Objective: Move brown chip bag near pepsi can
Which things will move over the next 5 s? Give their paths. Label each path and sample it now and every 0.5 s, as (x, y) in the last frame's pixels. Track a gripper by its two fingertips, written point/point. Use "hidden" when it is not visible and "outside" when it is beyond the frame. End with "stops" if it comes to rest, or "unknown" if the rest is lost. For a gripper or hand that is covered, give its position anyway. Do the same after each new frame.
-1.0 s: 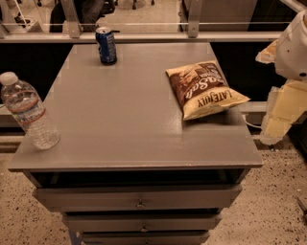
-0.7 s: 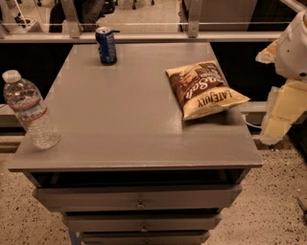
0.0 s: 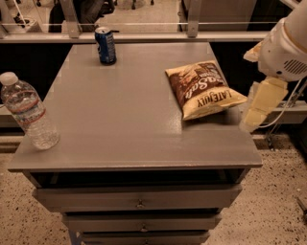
brown chip bag: (202, 90) (202, 90) (202, 90) (203, 87) (206, 83) (210, 78) (214, 72) (200, 68) (174, 60) (153, 55) (142, 55)
robot gripper with yellow fingers: (246, 129)/(245, 57) (221, 119)/(231, 57) (206, 115)/(222, 60) (197, 111)/(213, 72) (198, 99)/(211, 73) (204, 83)/(213, 67) (211, 67)/(214, 61) (194, 65)/(197, 58) (164, 58)/(167, 52) (143, 53)/(147, 47) (132, 53)/(136, 47)

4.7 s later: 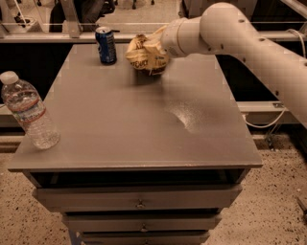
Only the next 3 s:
brown chip bag: (148, 55) (138, 56) (136, 56) stops
robot gripper with yellow fingers: (138, 52)/(142, 46) (129, 54)/(133, 47) (125, 58)/(132, 46) (124, 63)/(134, 44) (122, 68)/(137, 41) (139, 73)/(158, 28) (161, 72)/(181, 20)

